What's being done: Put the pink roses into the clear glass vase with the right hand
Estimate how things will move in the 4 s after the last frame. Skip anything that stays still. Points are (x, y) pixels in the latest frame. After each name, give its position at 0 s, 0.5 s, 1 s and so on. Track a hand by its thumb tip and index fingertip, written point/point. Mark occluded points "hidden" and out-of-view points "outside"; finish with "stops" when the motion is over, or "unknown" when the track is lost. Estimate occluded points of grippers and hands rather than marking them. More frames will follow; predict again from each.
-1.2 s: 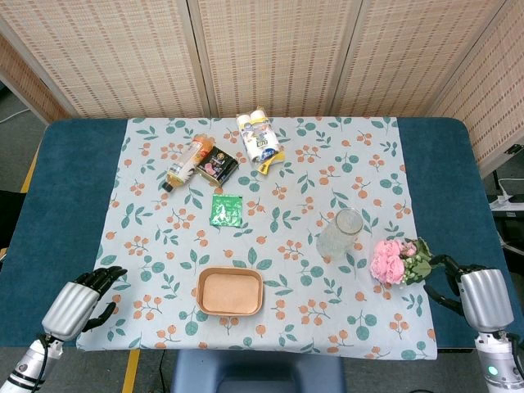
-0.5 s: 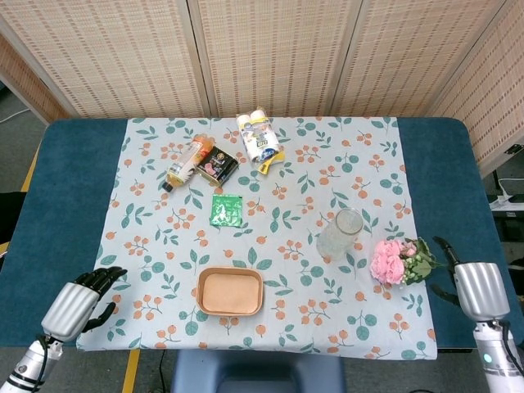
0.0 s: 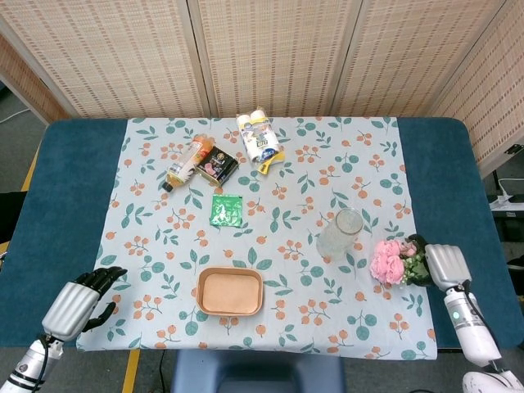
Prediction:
pink rose bouquet: (403, 261) (401, 263) (386, 259) (359, 247) (342, 229) (342, 225) (347, 224) (348, 221) (346, 220)
right robot hand: (410, 281)/(407, 239) (405, 279)/(401, 247) (399, 275)/(391, 239) (386, 266)/(375, 226) (369, 250)/(361, 215) (364, 247)/(357, 214) (365, 245)/(360, 212) (363, 247)/(356, 190) (366, 249)/(376, 182)

